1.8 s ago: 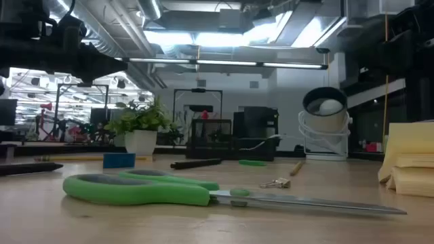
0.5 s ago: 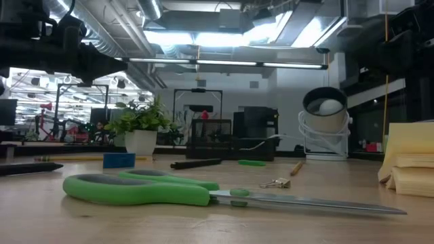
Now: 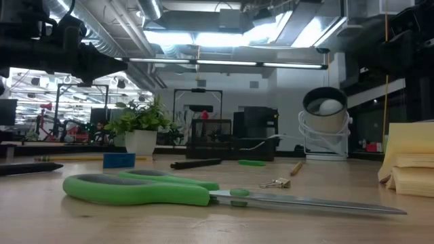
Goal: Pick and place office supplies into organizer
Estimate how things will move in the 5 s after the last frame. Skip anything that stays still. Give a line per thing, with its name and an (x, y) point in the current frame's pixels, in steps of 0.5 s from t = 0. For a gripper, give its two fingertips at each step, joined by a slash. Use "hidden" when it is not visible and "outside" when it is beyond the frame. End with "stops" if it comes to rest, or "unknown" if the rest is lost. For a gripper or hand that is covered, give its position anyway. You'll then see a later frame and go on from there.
robot's left gripper: (127, 68)/(127, 68) (127, 68)/(127, 68) (127, 68)/(127, 68) (127, 68)/(127, 68) (127, 68)/(127, 68) (127, 68)/(127, 68) (126, 64)/(126, 64) (125, 78)/(125, 78) (130, 81)/(130, 81) (127, 97)/(127, 96) (125, 100)/(123, 98)
robot's right gripper: (355, 53)/(354, 53) (355, 53)/(354, 53) (355, 53)/(354, 53) (355, 53)/(354, 53) (355, 52)/(353, 53) (355, 52)/(354, 53) (355, 51)/(354, 51) (344, 55)/(344, 55) (335, 55)/(334, 55) stops

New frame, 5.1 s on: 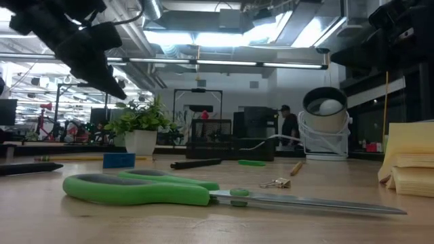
yellow pencil: (94, 158) (94, 158) (94, 158) (94, 158) (94, 158) (95, 157) (103, 143) (138, 114) (162, 100) (175, 98) (188, 96)
robot's left gripper: (124, 99)/(122, 96) (109, 123)/(109, 122) (94, 149)/(94, 149) (89, 159)/(90, 160) (88, 160)/(87, 161) (88, 161)/(87, 161) (99, 142)/(99, 143) (139, 112)/(138, 112) (164, 100)/(164, 100) (178, 91)/(178, 92) (181, 87)/(180, 88)

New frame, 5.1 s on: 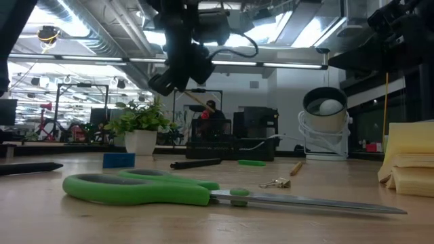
yellow pencil: (191, 96) (194, 105) (197, 114) (200, 119) (203, 125) stops
robot's left gripper: (181, 89)/(180, 90) (183, 97)/(182, 98) (188, 106)/(187, 106) (192, 107)/(191, 108) (198, 105)/(193, 108) (193, 77)/(188, 82) (167, 67)/(167, 70) (169, 75)/(169, 75) (163, 75)/(162, 75) (158, 74)/(157, 74) (159, 73)/(157, 72)
robot's right gripper: (330, 61)/(329, 62) (330, 62)/(329, 63) (330, 62)/(329, 63) (330, 65)/(329, 66) (330, 65)/(329, 66) (330, 65)/(329, 66) (330, 67)/(329, 68) (329, 63)/(329, 64) (321, 59)/(321, 59) (310, 67)/(310, 68) (329, 34)/(329, 34)

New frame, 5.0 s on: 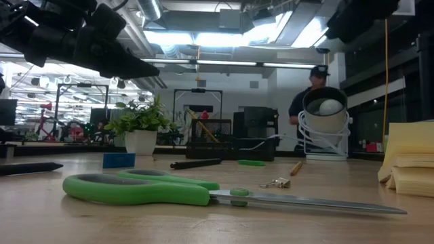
robot's right gripper: (329, 34)/(329, 34) (390, 5)/(389, 5) outside outside outside outside outside outside outside outside outside

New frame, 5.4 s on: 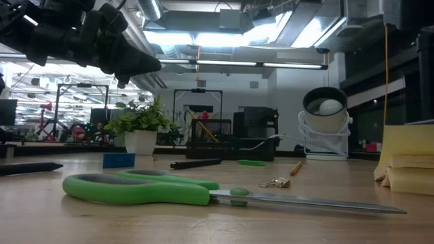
yellow sticky note stack: (418, 160) (418, 160) (417, 161) (414, 162) (410, 127) (377, 89) (328, 21) (313, 45) (288, 69) (264, 90) (258, 104)
robot's left gripper: (161, 67)/(160, 65) (161, 67)/(160, 65) (161, 67)/(160, 65) (161, 67)/(160, 65) (161, 67)/(160, 65) (161, 66)/(160, 63) (158, 49)/(156, 46) (158, 47)/(156, 45) (161, 52)/(159, 50) stops
robot's right gripper: outside outside outside outside outside (396, 64)/(395, 64) outside (326, 40)/(327, 39) (295, 63)/(295, 62) (259, 85)/(259, 84) (253, 97)/(253, 96)

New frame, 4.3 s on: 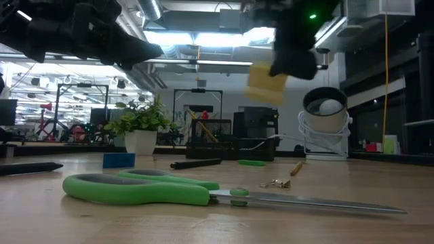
yellow sticky note stack: (267, 84) (261, 99) (255, 113) (250, 125) (250, 129) (250, 129) (248, 141) (250, 143) stops
robot's right gripper: (270, 76)/(270, 76) (255, 93)/(255, 93) (253, 101)/(253, 101) (254, 118)/(254, 118) (253, 121)/(253, 121) (252, 123)/(252, 123) (249, 135)/(249, 134) (251, 137)/(251, 134) (247, 133)/(247, 131) (250, 103)/(250, 101) (257, 75)/(257, 74)

